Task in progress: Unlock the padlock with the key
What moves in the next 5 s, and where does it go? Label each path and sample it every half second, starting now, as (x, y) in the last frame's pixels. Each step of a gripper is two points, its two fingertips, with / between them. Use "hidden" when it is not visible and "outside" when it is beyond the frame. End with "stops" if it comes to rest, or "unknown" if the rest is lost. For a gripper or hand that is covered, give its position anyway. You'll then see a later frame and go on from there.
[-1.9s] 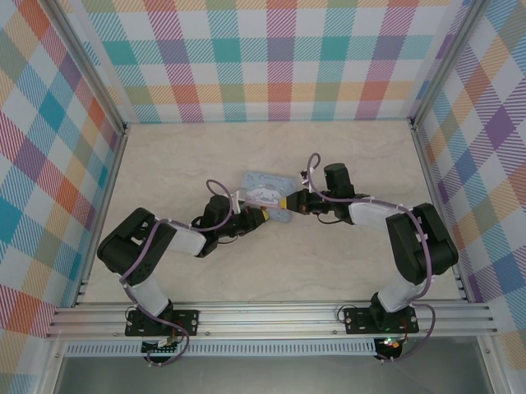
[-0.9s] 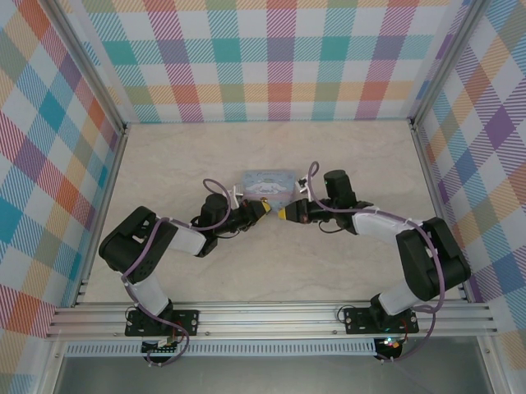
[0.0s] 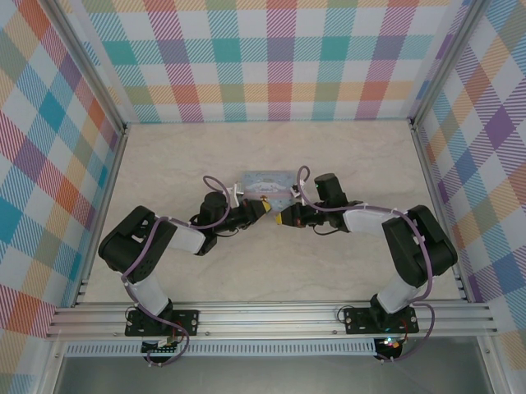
small teal padlock: (265, 204) (265, 206) (264, 209) stops
robot's left gripper: (268, 208)/(269, 207) (264, 213)/(265, 213) (263, 216)/(264, 215) (264, 213)/(266, 211) (261, 217)/(265, 213) (263, 216)/(267, 212) (265, 218)/(269, 213) (266, 217)/(268, 213) (268, 216)/(270, 213) stops
robot's right gripper: (277, 220)/(277, 220) (280, 217)/(280, 217) (278, 196)/(278, 196) (280, 199)/(280, 199) stops

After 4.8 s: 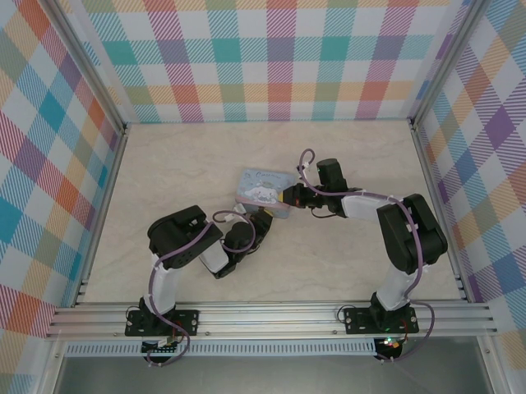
blue cartoon tin box: (265, 194) (269, 195) (273, 196) (275, 195) (275, 195) stops
small teal padlock: (263, 213) (267, 214) (271, 214) (273, 213) (273, 210) (272, 207) (275, 204) stops
small silver key: hidden hidden (277, 222) (279, 221) (278, 217) (278, 214) (280, 212) stops
robot's left gripper: (270, 215)/(271, 214) (269, 219)/(270, 218) (274, 218)/(275, 217) (275, 216)/(275, 215) (276, 213)/(277, 212) (274, 209)/(274, 208) (277, 207)/(278, 206) (278, 207)/(279, 206) (278, 207)/(279, 206) (278, 207)/(279, 206) (278, 203)/(279, 202)
robot's right gripper: (279, 198)/(280, 198) (286, 215)/(287, 215) (283, 238)/(283, 238) (283, 225)/(283, 225) (282, 222)/(282, 222) (286, 222)/(286, 222) (283, 218)/(283, 218) (284, 217)/(284, 217) (286, 216)/(286, 216) (285, 214)/(285, 214) (283, 211)/(283, 211)

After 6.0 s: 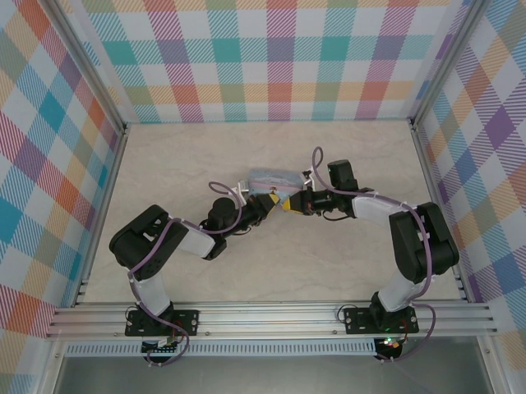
blue cartoon tin box: (275, 187) (274, 186) (273, 183) (270, 179) (269, 179) (267, 179) (265, 179) (265, 182) (267, 188) (266, 192) (266, 193)
small teal padlock: (275, 196) (274, 195) (274, 192) (271, 189) (270, 189) (270, 189) (268, 188) (268, 191) (268, 198) (265, 202) (264, 204)
small silver key: (280, 204) (279, 203) (279, 200) (277, 198) (276, 197) (275, 197) (274, 196) (273, 198) (272, 206) (269, 211) (268, 213)
robot's left gripper: (278, 200)/(278, 199) (277, 198)/(278, 197) (277, 196)/(278, 195) (276, 193)/(276, 192) (274, 191)/(274, 190) (273, 193)/(274, 192) (272, 191)/(272, 190) (271, 191)/(271, 190) (271, 202)/(272, 201) (268, 205)/(268, 204) (266, 208)/(266, 206)
robot's right gripper: (285, 206)/(285, 206) (284, 204)/(284, 204) (284, 201)/(284, 201) (281, 199)/(282, 199) (283, 193)/(283, 193) (280, 195)/(280, 195) (274, 193)/(274, 194) (274, 193)/(274, 193) (280, 205)/(284, 208) (284, 213)/(296, 203) (279, 224)/(286, 206)

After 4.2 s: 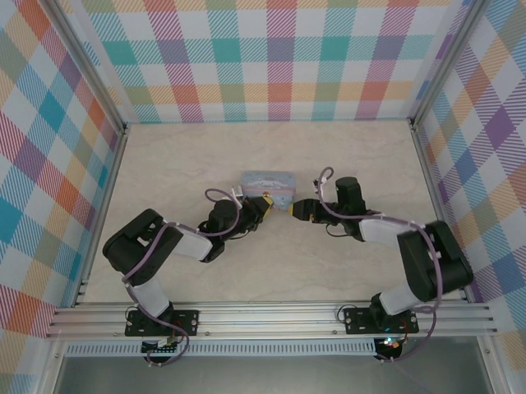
small teal padlock: (268, 200) (264, 204) (264, 204) (264, 205) (264, 205) (262, 204) (263, 205) (261, 214) (260, 220) stops
small silver key: (271, 209) (267, 213) (268, 213) hidden hidden hidden (269, 214) (266, 223) (265, 229) (267, 229) (270, 229)
robot's left gripper: (271, 203)/(271, 202) (266, 206)/(266, 205) (266, 209)/(266, 207) (266, 209)/(266, 207) (266, 209)/(266, 207) (265, 208)/(265, 207) (265, 210)/(265, 208) (262, 216)/(263, 215) (260, 227)/(264, 219) (238, 217)/(249, 200) (207, 186)/(224, 168)
robot's right gripper: (289, 210)/(297, 211) (283, 219)/(294, 203) (278, 220)/(282, 206) (271, 216)/(274, 206) (272, 214)/(272, 210) (270, 212)/(270, 211) (270, 215)/(270, 215) (281, 222)/(291, 209) (293, 210)/(311, 202) (295, 204)/(313, 206) (290, 199)/(306, 207)

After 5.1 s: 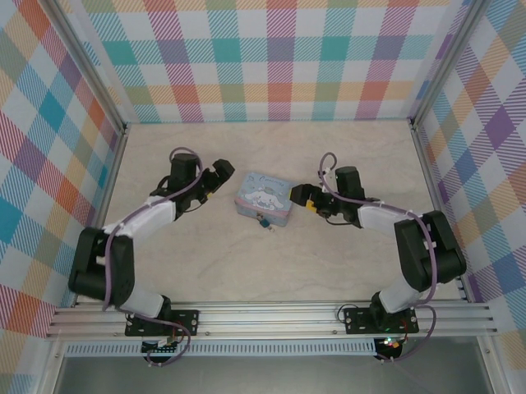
blue cartoon tin box: (265, 199) (259, 201) (253, 202) (251, 203) (250, 202) (250, 202) (250, 202) (250, 202) (250, 202) (250, 202) (248, 209)
small teal padlock: (263, 222) (264, 222) (264, 223) (265, 223) (265, 223) (265, 223) (264, 222) (264, 221) (264, 221) (265, 222) (275, 218)
robot's left gripper: (214, 187)/(231, 170) (235, 197)/(252, 182) (228, 216)/(244, 199) (214, 205)/(232, 189) (216, 184)/(238, 173) (218, 181)/(242, 179) (218, 190)/(242, 189) (219, 192)/(243, 190) (219, 192)/(243, 190) (218, 193)/(242, 190) (216, 206)/(240, 201)
robot's right gripper: (289, 196)/(305, 205) (276, 183)/(291, 191) (256, 175)/(270, 180) (280, 170)/(298, 168) (289, 219)/(305, 213) (284, 224)/(298, 218) (272, 226)/(283, 220) (265, 229)/(273, 221) (263, 228)/(269, 222) (267, 227)/(268, 226) (277, 223)/(278, 222)

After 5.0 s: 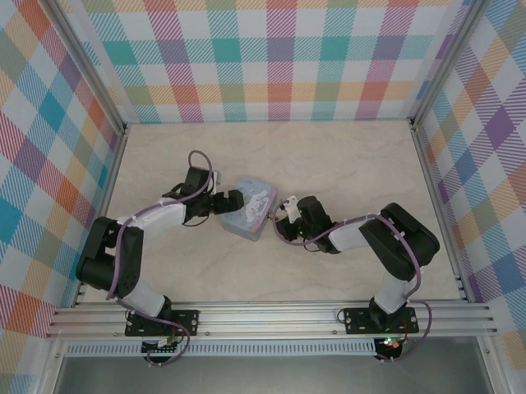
blue cartoon tin box: (248, 209) (250, 209) (252, 209) (253, 208) (253, 207) (250, 205) (242, 204) (234, 202) stops
small teal padlock: (275, 218) (277, 215) (279, 214) (279, 212) (279, 205) (279, 198) hidden (293, 247) stops
robot's left gripper: (216, 206)/(240, 202) (220, 199)/(243, 196) (254, 206)/(269, 203) (258, 214)/(272, 210) (258, 212)/(272, 209) (256, 212)/(272, 208) (235, 204)/(252, 198) (216, 193)/(241, 186) (192, 187)/(218, 179) (153, 182)/(182, 170) (147, 203)/(176, 195)
robot's right gripper: (277, 222)/(278, 222) (281, 219)/(282, 218) (281, 218)/(282, 218) (281, 218)/(282, 218) (279, 211)/(280, 211) (281, 204)/(282, 203) (293, 210)/(294, 210) (293, 248)/(294, 248) (293, 252)/(302, 254) (315, 210)/(341, 211) (348, 202)/(376, 206)

